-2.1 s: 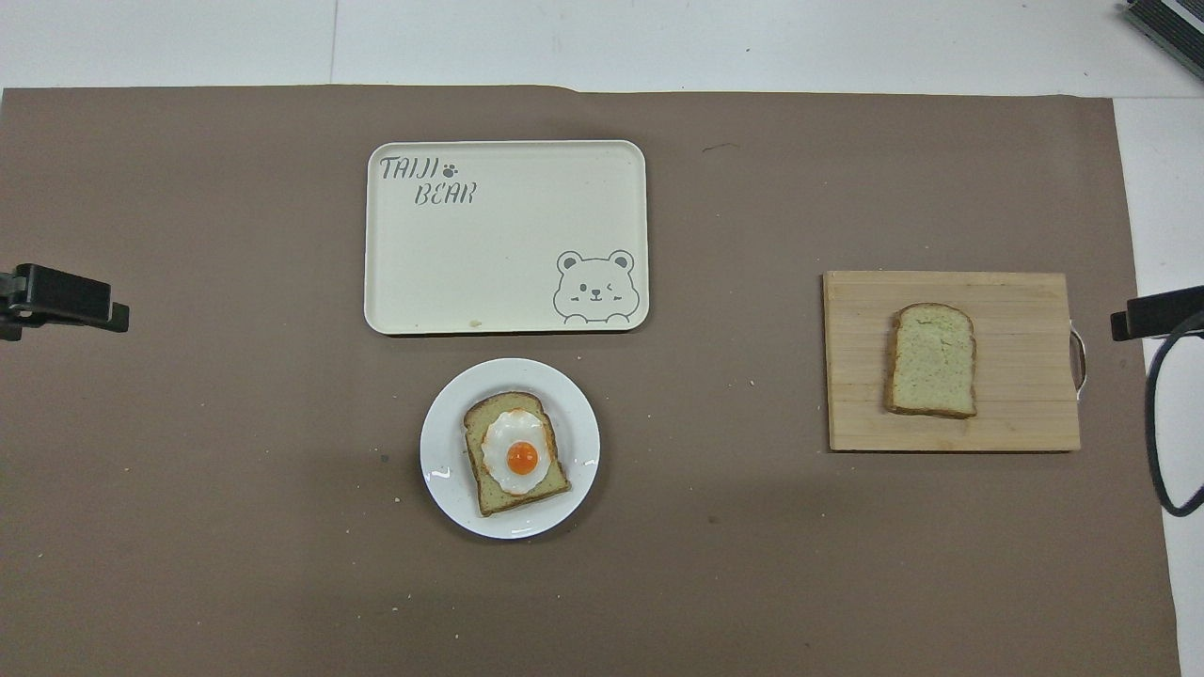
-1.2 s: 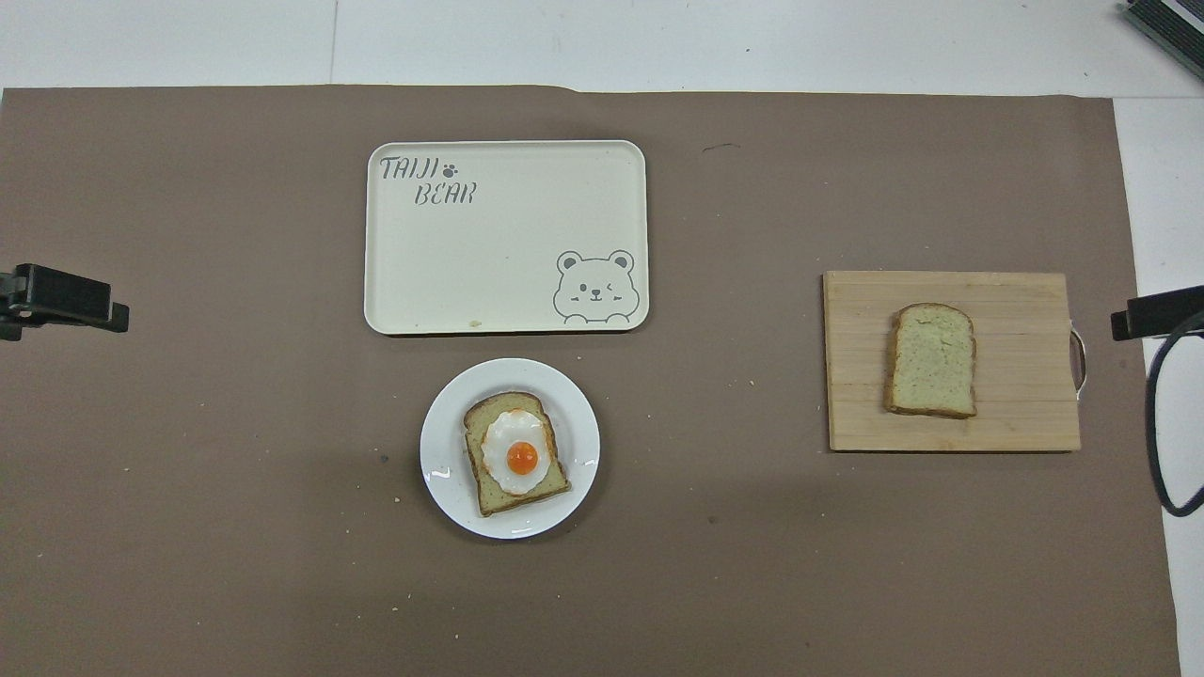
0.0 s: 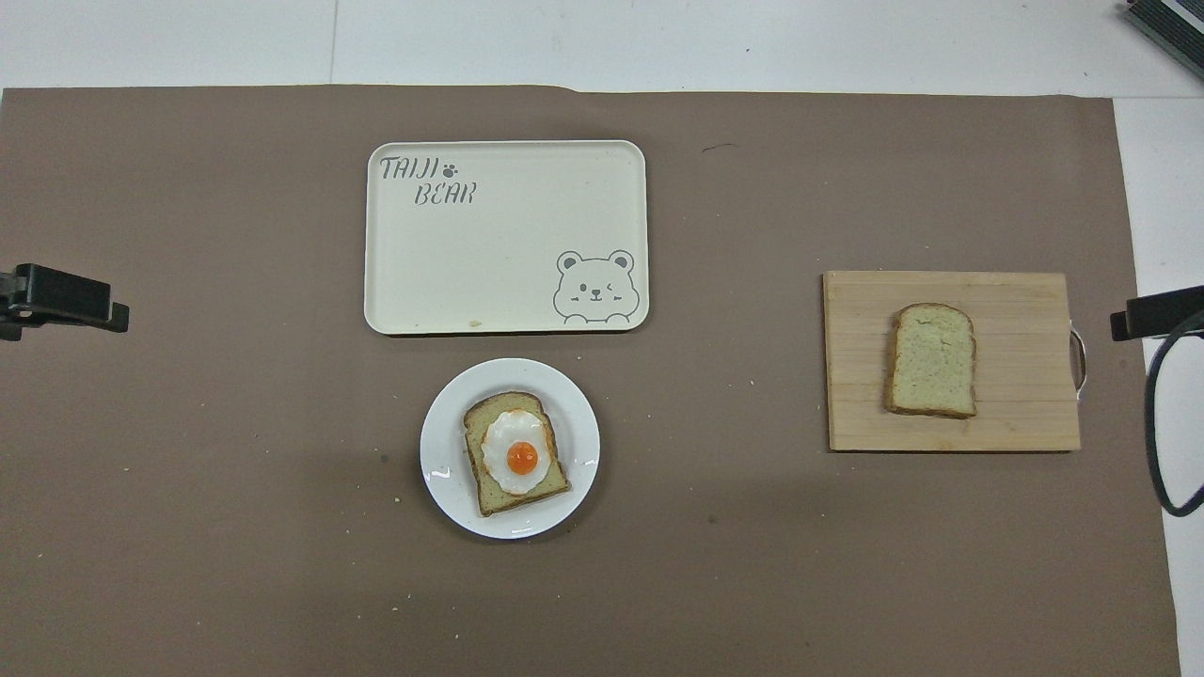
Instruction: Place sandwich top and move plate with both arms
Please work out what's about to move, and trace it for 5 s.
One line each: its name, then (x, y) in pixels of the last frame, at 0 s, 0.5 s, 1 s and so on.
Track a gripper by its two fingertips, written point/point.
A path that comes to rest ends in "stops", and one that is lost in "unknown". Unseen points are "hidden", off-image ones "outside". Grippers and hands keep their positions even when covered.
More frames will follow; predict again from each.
right gripper: (1112, 320)/(1114, 335) (1112, 319)/(1114, 334) (1107, 301)/(1109, 316) (1053, 276)/(1055, 289) (984, 267)/(987, 279) (955, 285)/(958, 296) (946, 309)/(951, 321) (934, 342)/(941, 353) (937, 355)/(946, 363) (946, 355)/(954, 363) (956, 353)/(960, 358)

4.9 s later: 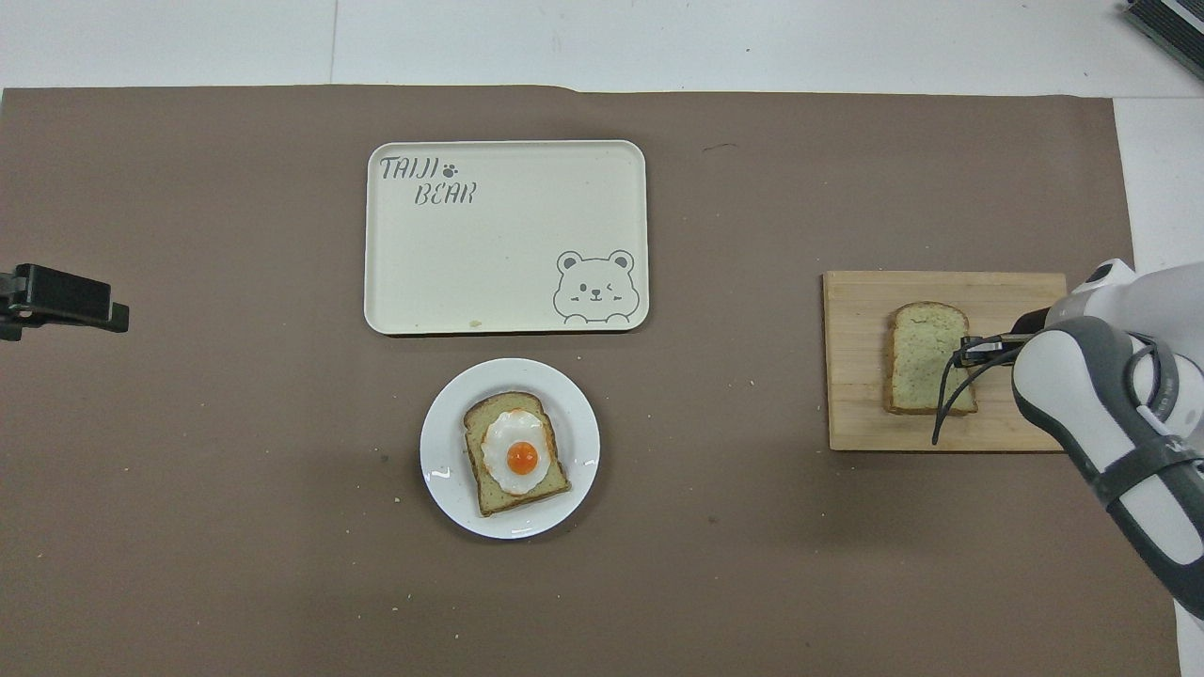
plain bread slice: (929, 357) (933, 348) (919, 348) (793, 356) (628, 378) (555, 402) (499, 447) stops
right gripper: (954, 355)/(958, 361) (965, 340)/(969, 346) (953, 335)/(957, 341) (823, 341)/(827, 347) (650, 355)/(654, 361) (570, 381)/(573, 387) (499, 436)/(503, 442) (502, 433)/(506, 440) (507, 426)/(512, 435) (600, 326)/(605, 338) (702, 297)/(706, 311)

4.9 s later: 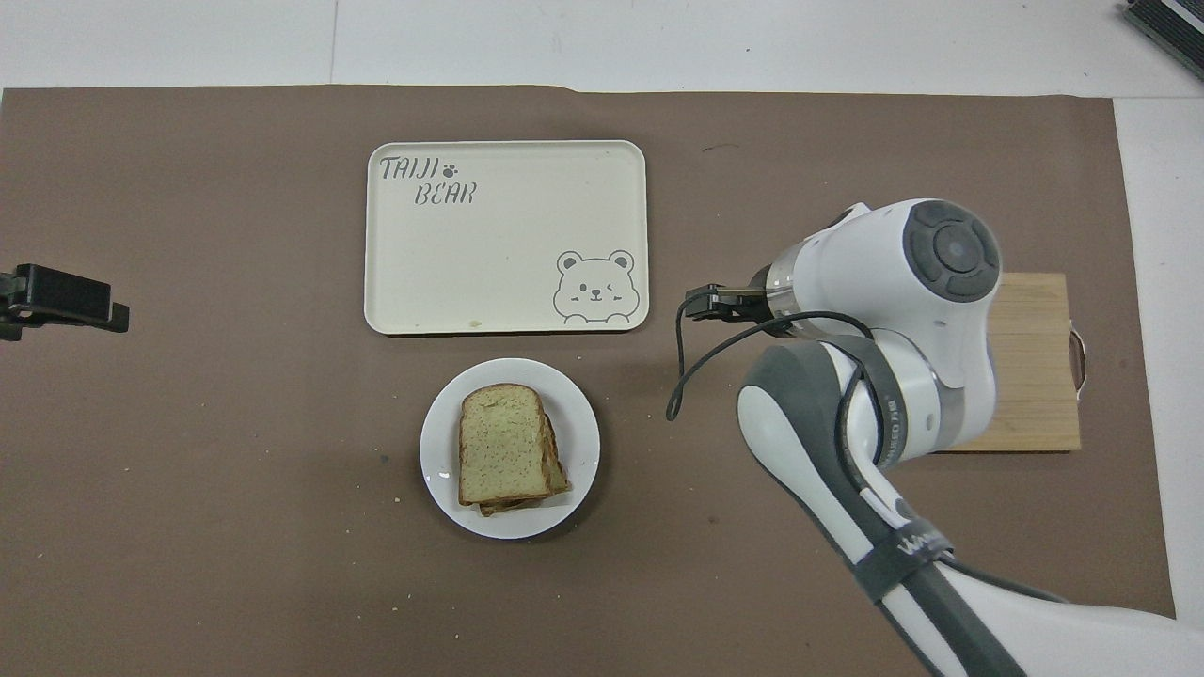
plain bread slice: (502, 444) (502, 444) (502, 444) (502, 444) (502, 444) (502, 444) (501, 445) (504, 448) (504, 441) (467, 391) (431, 275)
white round plate: (510, 448) (510, 448) (510, 448) (510, 448) (510, 448) (510, 448) (510, 448) (513, 450) (507, 444) (473, 397) (438, 282)
bread slice with fried egg: (515, 453) (515, 453) (515, 453) (515, 453) (515, 453) (515, 453) (515, 454) (517, 457) (511, 450) (477, 402) (444, 288)
left gripper: (128, 312)/(128, 325) (224, 380)/(223, 393) (320, 422)/(318, 434) (371, 438)/(369, 448) (412, 460)/(407, 466) (446, 480)/(438, 485) (448, 476)/(441, 482) (450, 470)/(444, 475) (440, 457)/(434, 459) (399, 411)/(394, 413) (365, 302)/(359, 304)
right gripper: (685, 299)/(689, 312) (783, 288)/(786, 303) (904, 295)/(908, 309) (986, 304)/(990, 318) (1037, 311)/(1040, 327) (1068, 319)/(1070, 336) (1079, 318)/(1080, 336) (1085, 317)/(1086, 335) (1074, 316)/(1075, 333) stops

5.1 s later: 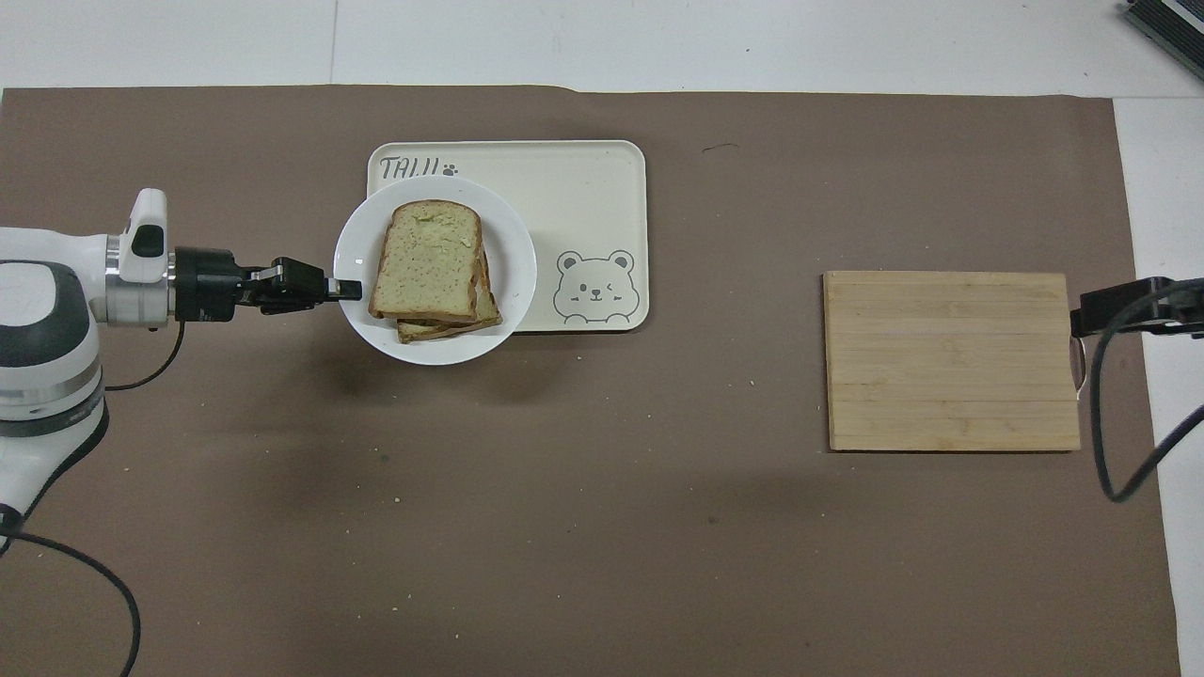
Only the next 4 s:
plain bread slice: (427, 261) (438, 250) (481, 212) (489, 213) (494, 223) stops
white round plate: (435, 269) (445, 257) (487, 220) (493, 220) (502, 231) stops
bread slice with fried egg: (440, 275) (451, 263) (493, 225) (500, 226) (507, 236) stops
left gripper: (361, 290)/(356, 292) (373, 275)/(367, 278) (421, 235)/(415, 238) (420, 229)/(412, 236) (392, 214)/(371, 234) (337, 212)/(322, 228) (267, 215)/(264, 224) (224, 223)/(222, 234) (188, 290)/(186, 302)

